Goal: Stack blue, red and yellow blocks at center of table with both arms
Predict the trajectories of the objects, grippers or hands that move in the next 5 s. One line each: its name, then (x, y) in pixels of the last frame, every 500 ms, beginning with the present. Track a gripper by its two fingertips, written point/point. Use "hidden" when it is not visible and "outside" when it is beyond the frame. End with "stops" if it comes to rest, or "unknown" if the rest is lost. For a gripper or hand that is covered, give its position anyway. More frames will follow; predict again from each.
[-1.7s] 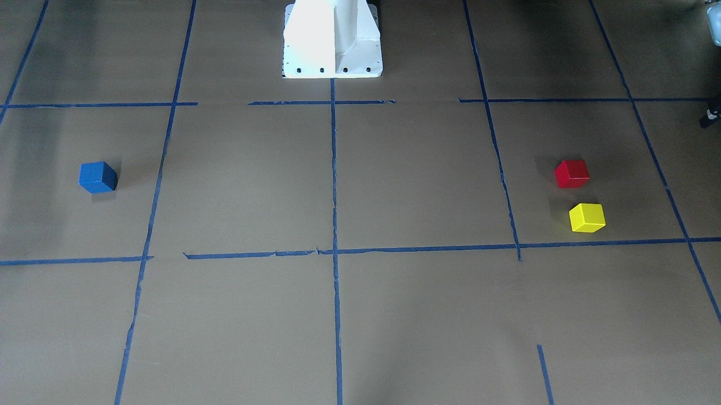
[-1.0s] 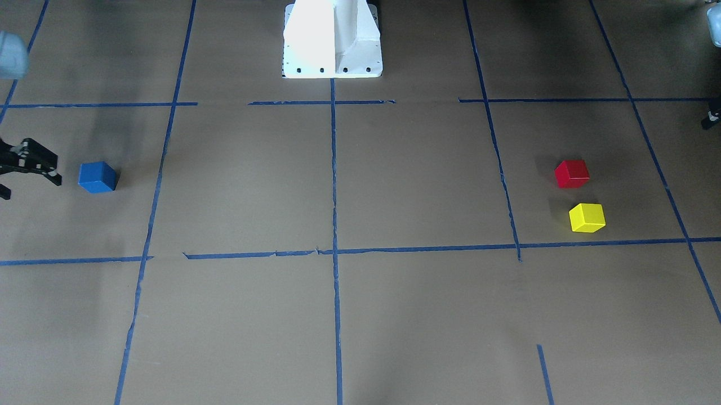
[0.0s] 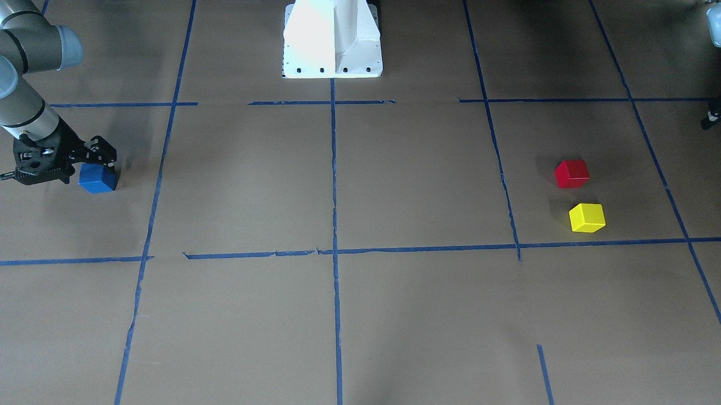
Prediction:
blue block: (98, 177) (125, 180) (151, 183) (214, 182) (299, 179) (316, 181) (327, 184) (336, 186) stops
robot's right gripper: (106, 176)/(63, 185) (105, 177)/(81, 182) (132, 180)/(108, 186) (246, 179)/(222, 182) (330, 179)/(307, 178) (342, 181)/(320, 180) (350, 181)/(322, 181) (358, 178)/(318, 179) (301, 198)/(254, 202) (108, 228)/(51, 247) outside

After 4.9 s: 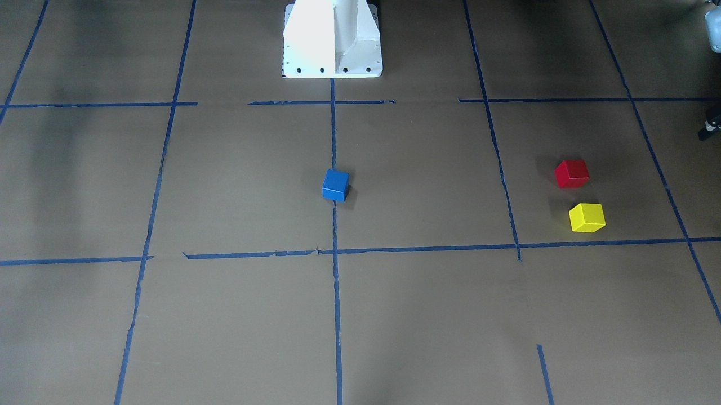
red block: (571, 173) (571, 173) (571, 173) (571, 173) (571, 173) (571, 173) (571, 173) (570, 173) (554, 174) (523, 177) (474, 176)
robot's left gripper: outside/(702, 138) (709, 161)/(667, 151) (648, 191)/(607, 184) (637, 212)/(596, 206) (628, 211)/(589, 208) (619, 176)/(582, 176) (594, 170)/(558, 173) (583, 168)/(549, 171) (571, 171)/(550, 172) (549, 171)/(527, 169) (476, 173)/(452, 170)

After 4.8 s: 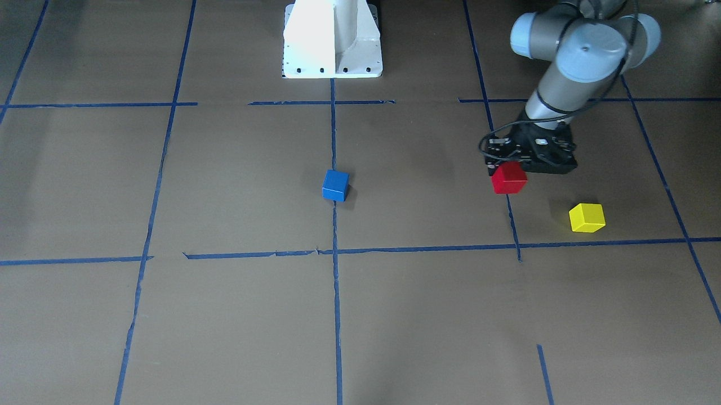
red block: (508, 178) (439, 175) (370, 172) (339, 167) (337, 167) (338, 170) (337, 174) stops
robot's left gripper: (520, 176)/(496, 175) (431, 166)/(406, 162) (365, 165)/(341, 160) (353, 168)/(330, 161) (349, 165)/(327, 158) (350, 169)/(328, 162) (352, 174)/(329, 167) (351, 176)/(328, 171) (345, 181)/(323, 175) (343, 179)/(320, 173) (344, 175)/(321, 169)

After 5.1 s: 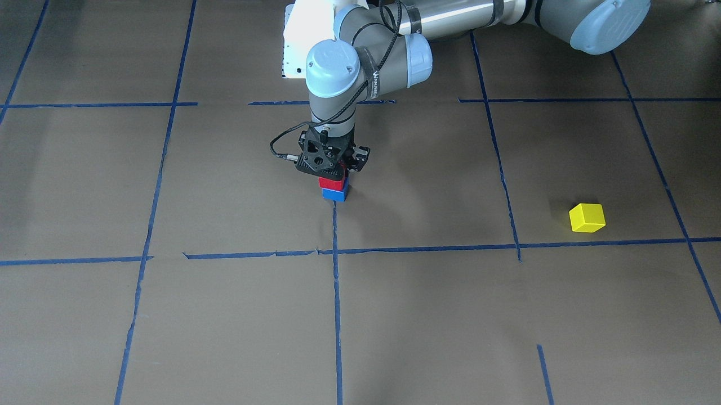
yellow block: (587, 217) (587, 217) (587, 217) (587, 217) (587, 217) (587, 217) (587, 217) (587, 217) (583, 218) (576, 221) (528, 217)
robot's left gripper: (345, 176)/(322, 170) (352, 182)/(321, 174) (355, 180)/(315, 170) (401, 184)/(359, 172) (550, 200)/(506, 187) (626, 198)/(584, 190) (625, 212)/(586, 207) (611, 216)/(573, 214) (597, 215)/(562, 212) (585, 217)/(563, 215) (555, 224)/(530, 222)

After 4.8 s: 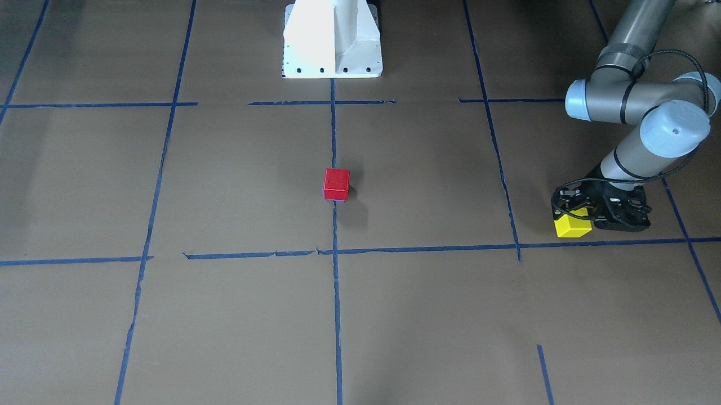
yellow block: (572, 222) (484, 213) (398, 193) (339, 174) stops
robot's left gripper: (578, 220)/(555, 218) (508, 220)/(482, 217) (388, 182)/(361, 178) (352, 173)/(326, 169) (349, 171)/(324, 166) (348, 170)/(324, 166) (349, 171)/(324, 166) (350, 171)/(321, 166) (355, 171)/(314, 162) (394, 173)/(349, 163) (537, 191)/(491, 180)

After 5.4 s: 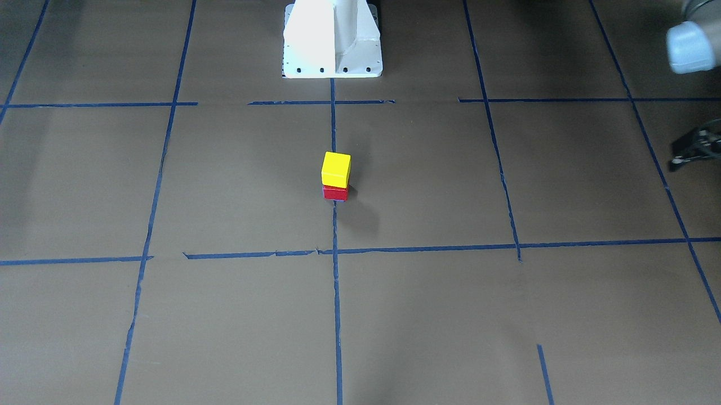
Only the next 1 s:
robot's left gripper: (711, 180)/(662, 171) outside outside

